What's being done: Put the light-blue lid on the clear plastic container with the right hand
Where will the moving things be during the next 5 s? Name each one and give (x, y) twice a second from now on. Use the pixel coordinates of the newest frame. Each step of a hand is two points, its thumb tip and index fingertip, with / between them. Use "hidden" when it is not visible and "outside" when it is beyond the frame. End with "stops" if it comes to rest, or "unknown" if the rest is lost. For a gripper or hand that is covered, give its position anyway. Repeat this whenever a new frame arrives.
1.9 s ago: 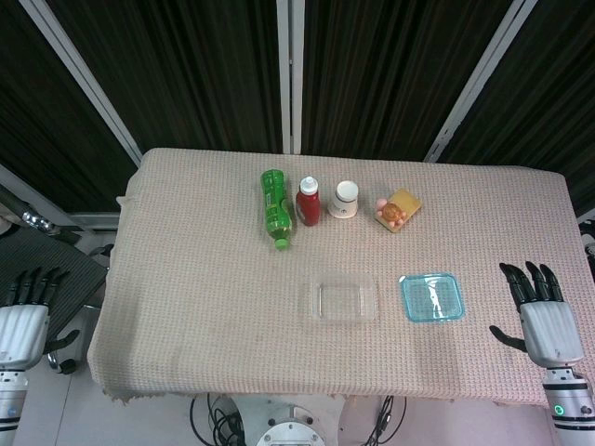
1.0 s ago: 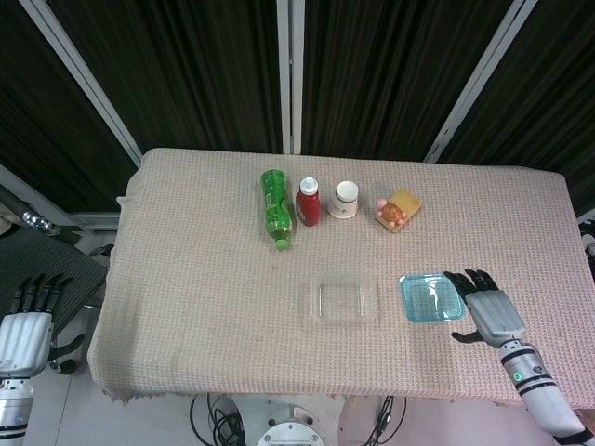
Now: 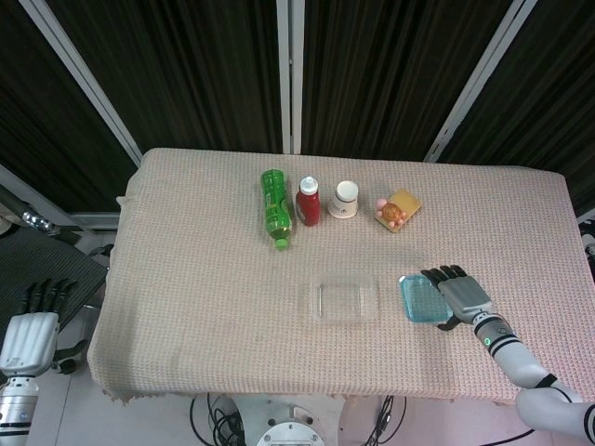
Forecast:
light-blue lid: (431, 297) (430, 295) (399, 296) (353, 302) (340, 299) stops
right robot hand: (438, 326)/(421, 271) (435, 320)/(422, 271) (406, 323)/(393, 270) (356, 329)/(346, 276) (339, 326)/(333, 275) (342, 323)/(337, 273) (342, 323)/(338, 271) (342, 324)/(337, 267) (346, 327)/(338, 266) (343, 325)/(333, 263) (331, 321)/(319, 267)

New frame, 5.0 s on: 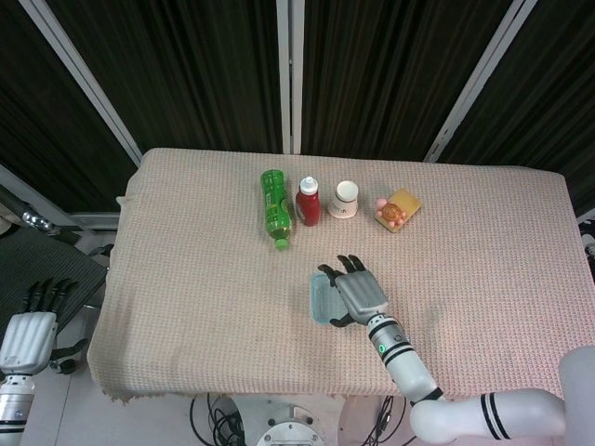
right robot hand: (331, 321)/(319, 267) (327, 321)/(314, 269) (324, 315)/(313, 269) (325, 316)/(312, 269) (326, 314)/(312, 270) (326, 313)/(313, 272) (337, 328)/(322, 274) (353, 320)/(340, 266) (361, 315)/(343, 265) (361, 310)/(344, 267) (360, 309)/(343, 269)

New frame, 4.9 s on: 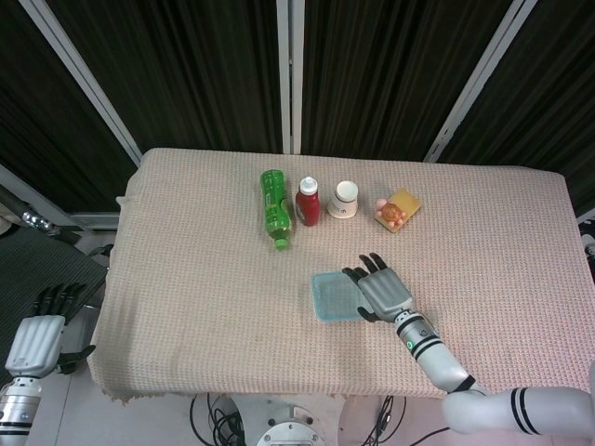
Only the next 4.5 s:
right robot hand: (359, 308)/(342, 269) (366, 316)/(348, 265) (344, 320)/(337, 294) (310, 331)/(313, 328) (308, 336)/(311, 334) (307, 337)/(311, 334) (310, 322)/(313, 321) (322, 307)/(325, 305) (327, 300)/(332, 298) (385, 292)/(389, 287)

